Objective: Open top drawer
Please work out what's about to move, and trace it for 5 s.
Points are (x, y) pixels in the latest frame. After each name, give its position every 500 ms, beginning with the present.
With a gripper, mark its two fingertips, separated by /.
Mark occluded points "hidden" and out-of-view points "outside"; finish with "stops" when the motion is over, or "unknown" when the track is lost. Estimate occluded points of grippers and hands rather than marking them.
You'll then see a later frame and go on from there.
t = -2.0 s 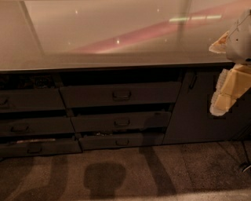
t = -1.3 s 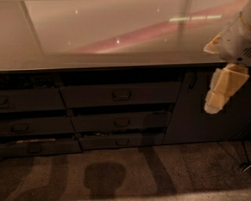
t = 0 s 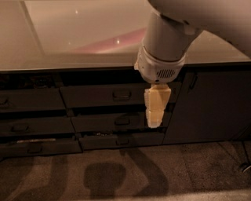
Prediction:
robot gripper: (135, 67)/(153, 126) (132, 70)/(152, 133) (129, 72)/(152, 139) (130, 73)/(153, 140) (141, 71)/(160, 128) (147, 69)/(165, 121) (147, 69)/(165, 121) (156, 63)/(169, 110) (164, 61)/(173, 103) (163, 62)/(173, 104) (163, 65)/(173, 106)

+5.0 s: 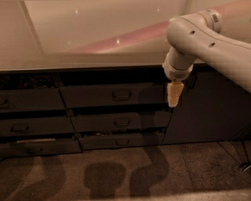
robot gripper: (163, 65)/(173, 106) (159, 86)/(170, 122) (157, 93)/(168, 129) (156, 95)/(168, 132) (154, 99)/(168, 137) (157, 85)/(169, 123) (158, 81)/(169, 119) (162, 78)/(172, 114) (162, 77)/(172, 111) (160, 77)/(170, 110) (158, 76)/(168, 109)

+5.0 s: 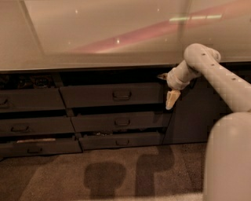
robot gripper: (158, 76)/(168, 109) (155, 78)/(166, 108) (155, 80)/(163, 106) (155, 80)/(159, 99) (155, 80)/(157, 92) stops

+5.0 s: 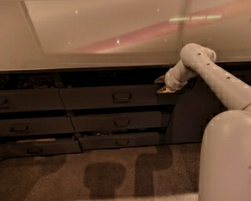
robot gripper: (155, 82)/(157, 92) (155, 83)/(158, 93) (155, 84)/(158, 94) (163, 98)/(165, 102) (165, 112)/(167, 115) (165, 128)/(166, 131) (164, 143)/(166, 146) (163, 118)/(178, 149) (162, 110)/(182, 150) (162, 97)/(180, 136) (162, 86)/(180, 125)

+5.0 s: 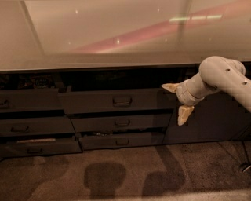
dark gray drawer: (121, 93) (121, 93) (121, 93) (121, 93) (121, 93) (121, 93) (121, 93) (121, 94) (121, 94) (121, 96) (121, 99)
robot gripper: (162, 86)/(180, 125) (161, 85)/(177, 124) (162, 86)/(177, 125) (164, 81)/(177, 118) (169, 74)/(180, 110) (167, 78)/(178, 113) (165, 82)/(176, 115) (166, 83)/(176, 114) (166, 86)/(171, 107) (167, 90)/(170, 103) (167, 93)/(171, 107)

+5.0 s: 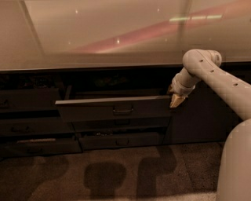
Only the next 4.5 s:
robot gripper: (167, 93)/(171, 107) (168, 93)/(171, 107) (169, 94)/(172, 108) (169, 95)/(172, 109) (169, 96)/(173, 110) (170, 97)/(173, 111) stops

